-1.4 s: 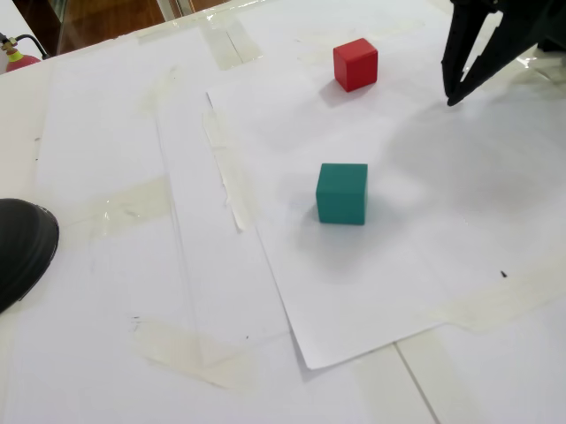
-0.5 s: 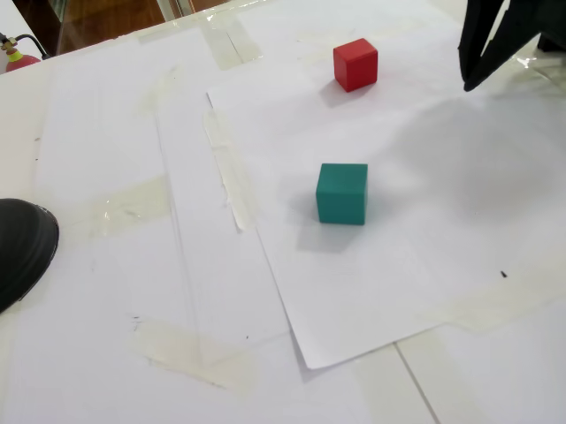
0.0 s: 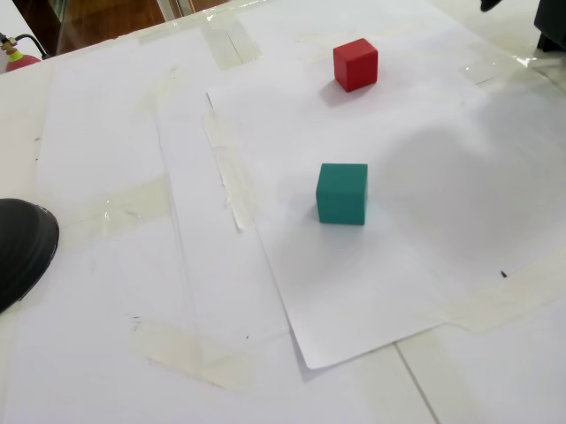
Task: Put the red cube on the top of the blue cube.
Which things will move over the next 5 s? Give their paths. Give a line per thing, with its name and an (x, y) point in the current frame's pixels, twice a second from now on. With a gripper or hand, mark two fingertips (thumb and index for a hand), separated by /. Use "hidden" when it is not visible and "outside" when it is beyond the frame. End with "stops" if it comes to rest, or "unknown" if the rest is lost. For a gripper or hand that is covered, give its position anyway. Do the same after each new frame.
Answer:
red cube: (356, 64) (356, 64) (356, 64) (356, 64) (356, 64) (356, 64) (356, 64) (356, 65) (356, 67) (365, 52) (377, 33)
gripper: (479, 17)/(479, 17) outside (371, 22)/(371, 22) (371, 26)/(367, 23) (373, 35)/(353, 17) (369, 67)/(349, 46) (371, 85)/(352, 64) (369, 92)/(352, 73) (363, 97)/(350, 82) (366, 96)/(356, 85) (392, 73)/(380, 64)

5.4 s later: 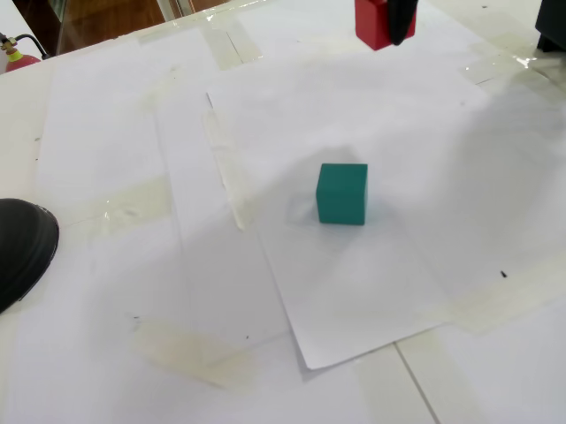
red cube: (386, 18) (367, 69) (352, 115) (348, 146) (340, 163) (337, 165) stops
gripper: (391, 51)/(379, 40) (375, 91)/(363, 75) (356, 153)/(349, 133) (351, 181)/(349, 160) (343, 200)/(342, 178) (339, 202)/(340, 180) (338, 201)/(340, 179) (335, 199)/(339, 175) (332, 203)/(338, 162) (327, 219)/(334, 163) (382, 18)/outside

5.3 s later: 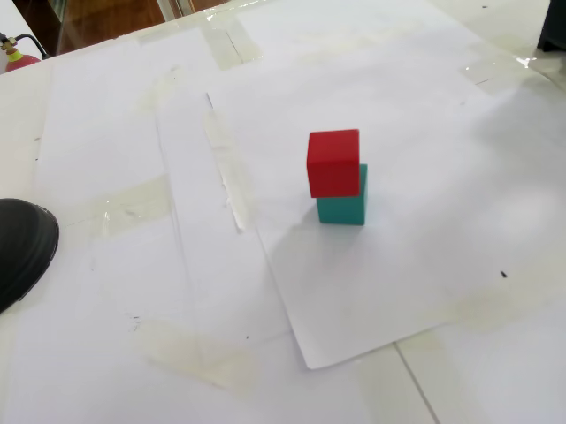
red cube: (333, 163) (333, 163) (335, 166) (366, 280) (355, 231) (346, 229) stops
teal cube: (342, 193) (342, 193) (342, 193) (340, 170) (332, 56) stops
human hand: outside outside (355, 174)/(309, 131) (387, 304)/(351, 264) (378, 252)/(344, 212) outside outside outside outside outside outside
gripper: outside outside outside outside outside outside outside (405, 33)/(405, 33) (391, 52)/(391, 52) (372, 103)/(372, 103) (368, 187)/(367, 186)

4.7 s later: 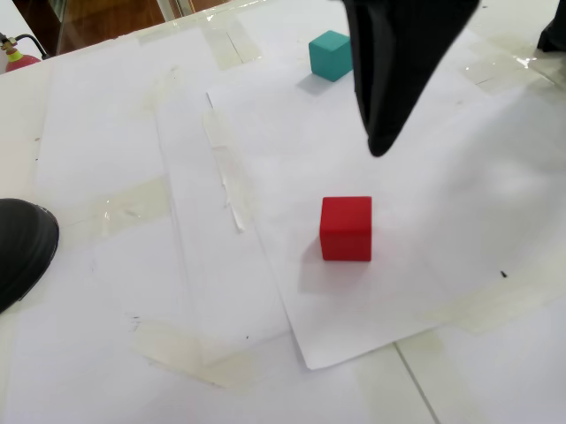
red cube: (346, 229) (346, 229) (346, 229) (346, 229) (346, 229) (346, 229) (356, 224) (369, 216) (379, 139) (340, 34) (335, 9)
gripper: (375, 149)/(375, 149) (366, 190)/(362, 179) (353, 224)/(350, 194) (340, 251)/(337, 211) (347, 263)/(344, 222) (343, 267)/(342, 231) (354, 267)/(353, 241) (367, 256)/(364, 231) (384, 184)/(375, 163) (335, 68)/(325, 54) (335, 7)/outside

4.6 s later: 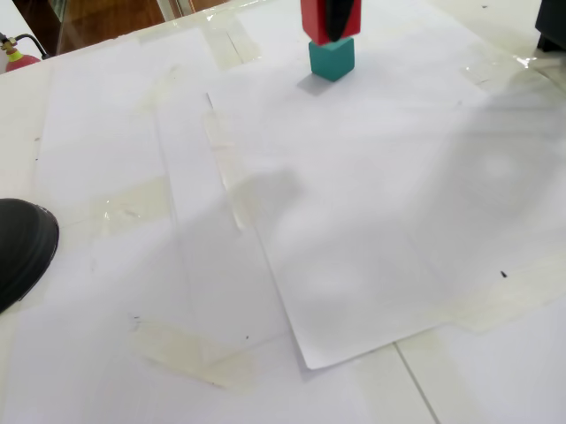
red cube: (331, 13) (336, 8) (342, 4) (343, 1) (339, 2) (337, 6) (336, 13) (334, 20) stops
gripper: (330, 48)/(320, 35) (336, 6)/outside (340, 13)/(330, 2) (341, 12)/(328, 2) (344, 14)/(329, 5) (338, 33)/(323, 24) (335, 43)/(320, 34) (337, 46)/(322, 37) (336, 47)/(322, 38) (337, 52)/(323, 43) (344, 62)/(317, 42)

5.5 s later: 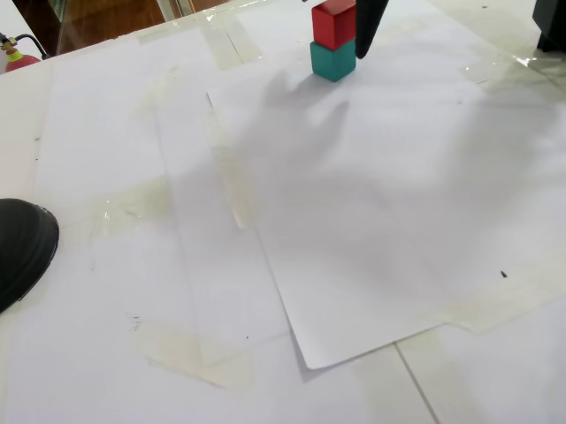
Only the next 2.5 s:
gripper: (354, 59)/(319, 32) outside outside outside (431, 46)/(431, 46) (427, 94)/(427, 94)

